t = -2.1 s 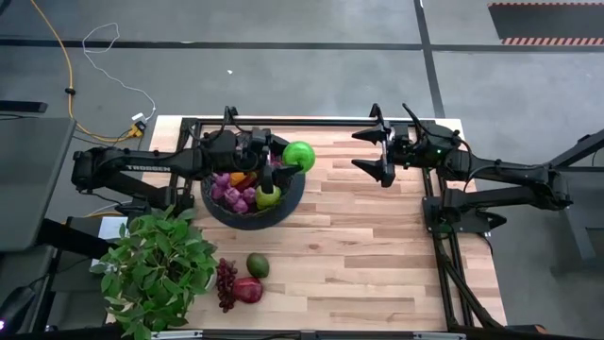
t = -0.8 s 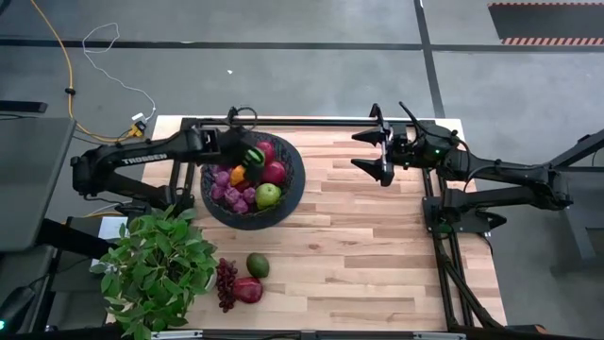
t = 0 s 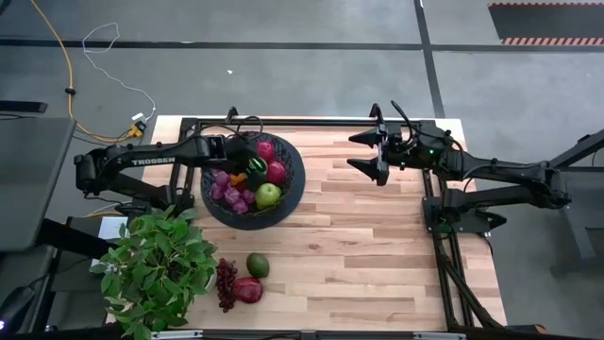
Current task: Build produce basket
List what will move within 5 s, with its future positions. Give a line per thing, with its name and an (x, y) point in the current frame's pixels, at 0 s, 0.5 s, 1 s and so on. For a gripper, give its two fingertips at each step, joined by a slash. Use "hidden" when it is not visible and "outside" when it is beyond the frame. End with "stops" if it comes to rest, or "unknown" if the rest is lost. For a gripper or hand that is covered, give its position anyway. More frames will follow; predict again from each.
robot's left gripper: (248, 163)/(261, 176) (247, 161)/(261, 176) (255, 148)/(269, 165) (268, 116)/(276, 141) (279, 145)/(281, 168) (280, 146)/(283, 171) (286, 163)/(287, 189) (272, 228)/(257, 252) (267, 253)/(249, 272) (270, 249)/(253, 267) (270, 251)/(257, 265)

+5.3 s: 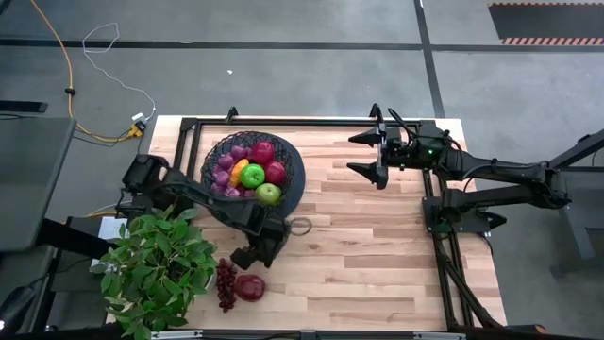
dark green avocado: hidden hidden hidden (305, 157) hidden hidden hidden (277, 156) stops
robot's left gripper: (268, 245)/(257, 259) (302, 175)/(297, 194) (303, 144)/(300, 159) (304, 150)/(302, 165) (304, 149)/(303, 164) (265, 143)/(277, 152) (272, 157)/(284, 165) (274, 154)/(285, 164) (268, 142)/(284, 155) (255, 123)/(267, 138) (264, 137)/(268, 159)

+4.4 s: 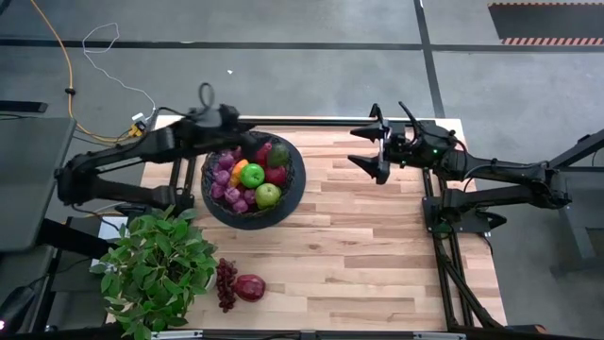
dark red apple: (250, 288) (250, 288) (250, 288) (250, 288) (250, 288) (250, 288) (250, 288) (250, 288) (250, 288) (251, 284) (271, 263)
robot's left gripper: (257, 127)/(271, 138) (261, 131)/(266, 153) (266, 142)/(268, 163) (267, 145)/(268, 166) (274, 203)/(266, 227) (267, 255)/(259, 280) (255, 275)/(249, 302) (253, 272)/(246, 298) (254, 271)/(246, 297) (255, 271)/(249, 293) (266, 269)/(259, 290)
robot's right gripper: (348, 156)/(350, 133) (349, 153)/(351, 130) (349, 154)/(351, 131) (349, 154)/(351, 131) (347, 158)/(349, 137) (346, 164)/(349, 142) stops

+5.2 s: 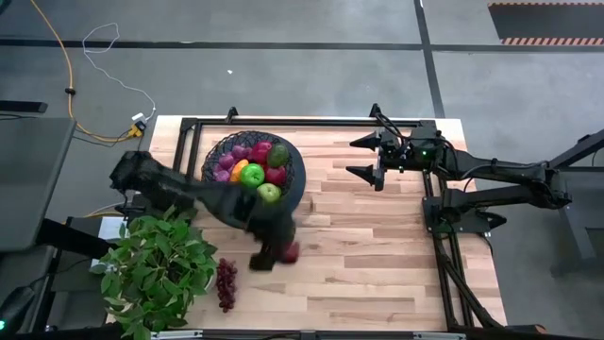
dark red apple: (285, 250) (294, 162) (281, 156) (281, 151) (274, 138) (261, 130) (251, 136) stops
robot's left gripper: (285, 241)/(279, 263) (291, 153)/(291, 176) (279, 149)/(277, 168) (279, 145)/(278, 162) (278, 142)/(278, 158) (244, 129)/(260, 137) (238, 135)/(255, 140) (238, 134)/(255, 141) (236, 132)/(257, 140) (238, 104)/(260, 112) (272, 126)/(278, 146)

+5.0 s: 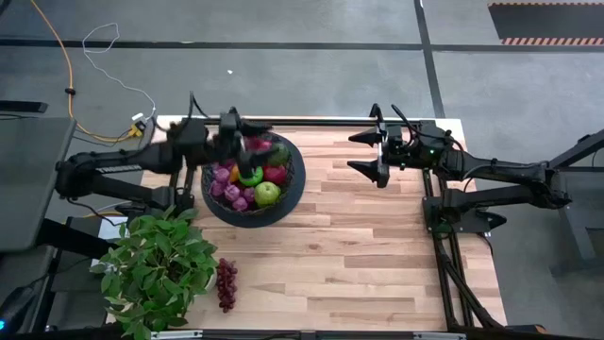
dark red grape bunch: (226, 284) (226, 284) (226, 284) (226, 284) (226, 284) (226, 284) (226, 284) (226, 284) (226, 284) (226, 280) (248, 252)
robot's left gripper: (272, 126)/(278, 146) (278, 152)/(280, 172) (278, 151)/(280, 172) (281, 182)/(287, 201) (243, 236)/(253, 257) (227, 251)/(236, 275) (225, 260)/(231, 277) (227, 262)/(230, 276) (225, 266)/(226, 275) (228, 264)/(228, 267) (236, 255)/(236, 255)

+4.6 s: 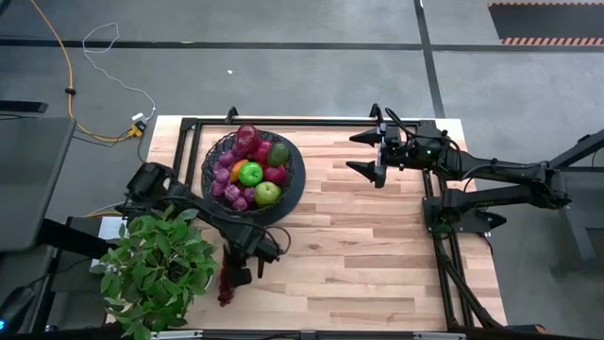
dark red grape bunch: (226, 279) (254, 246) (281, 213) (287, 178) (289, 150) (289, 152) (289, 152) (284, 160) (280, 167) (278, 172) (279, 172)
robot's left gripper: (229, 264)/(229, 266) (238, 252)/(238, 252) (273, 222)/(273, 222) (294, 167)/(294, 167) (288, 150)/(288, 150) (288, 150)/(288, 150) (288, 151)/(288, 151) (281, 156)/(281, 156) (275, 163)/(275, 163) (277, 170)/(278, 171) (280, 171)/(283, 177)

